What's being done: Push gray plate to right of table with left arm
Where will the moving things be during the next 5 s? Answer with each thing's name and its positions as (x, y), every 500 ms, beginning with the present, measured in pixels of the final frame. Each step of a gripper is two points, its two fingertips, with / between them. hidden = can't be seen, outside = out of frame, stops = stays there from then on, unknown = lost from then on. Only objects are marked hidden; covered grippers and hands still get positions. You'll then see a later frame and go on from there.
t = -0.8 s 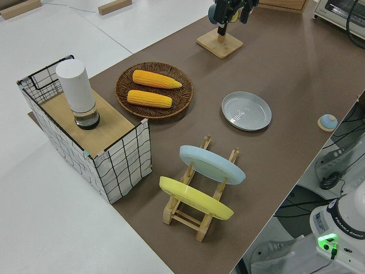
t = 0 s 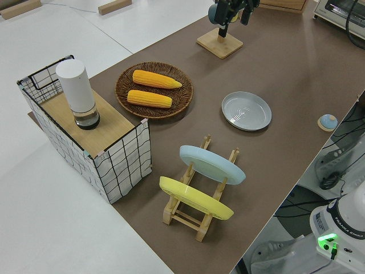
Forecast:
gray plate: (246, 111) (246, 111) (246, 111) (246, 111) (246, 111) (246, 112) (246, 113) (247, 111) (250, 108) (258, 100) (269, 88)
black robot gripper: (222, 37)/(244, 25) (224, 53)/(245, 40) (225, 75)/(244, 62) (225, 99)/(243, 86) (226, 124)/(243, 110) (227, 130)/(239, 118) (229, 128)/(234, 122) (231, 126)/(234, 122) (234, 123)/(236, 119) (243, 114)/(245, 111) (256, 101)/(258, 98)

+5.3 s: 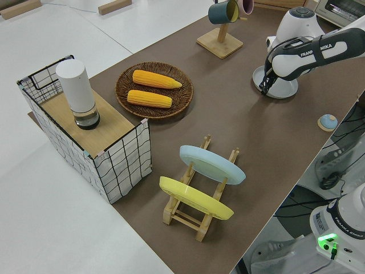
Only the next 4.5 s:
gray plate: (275, 82) (284, 72) (292, 64) (297, 60) (301, 57) (306, 54) (308, 52) stops
black robot gripper: (263, 94)/(265, 92) (273, 84)/(276, 82) (282, 76)/(284, 74) (286, 71)/(288, 68) (286, 67)/(289, 64) (286, 64)/(290, 60) (281, 61)/(287, 55) (266, 59)/(280, 48) (251, 53)/(267, 41) (238, 47)/(257, 37)

